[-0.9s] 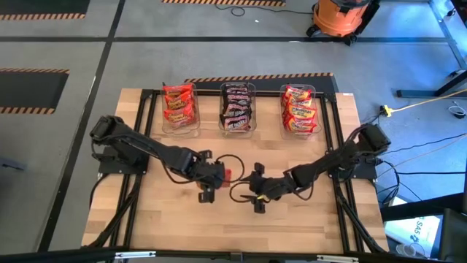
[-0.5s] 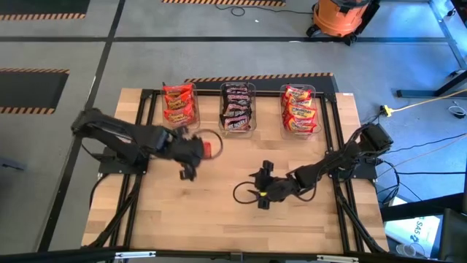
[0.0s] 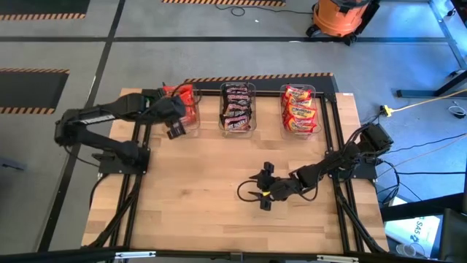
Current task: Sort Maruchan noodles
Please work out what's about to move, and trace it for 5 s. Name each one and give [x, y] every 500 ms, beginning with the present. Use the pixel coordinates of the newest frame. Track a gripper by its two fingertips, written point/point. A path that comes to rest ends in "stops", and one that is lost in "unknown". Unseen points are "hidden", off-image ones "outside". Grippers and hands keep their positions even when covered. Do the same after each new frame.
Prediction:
robot's left gripper: [177, 111]/[178, 115] [184, 118]/[185, 121] [183, 124]/[185, 127] [183, 118]/[186, 124] [213, 121]/[213, 126] [212, 155]/[212, 156] [195, 149]/[195, 149] [185, 145]/[185, 145] stops
robot's right gripper: [248, 192]/[249, 180] [248, 192]/[249, 180] [247, 192]/[249, 180] [247, 192]/[249, 180] [245, 190]/[247, 178] [258, 180]/[258, 179] [276, 173]/[276, 172] [284, 157]/[284, 157] [295, 146]/[295, 145] stops

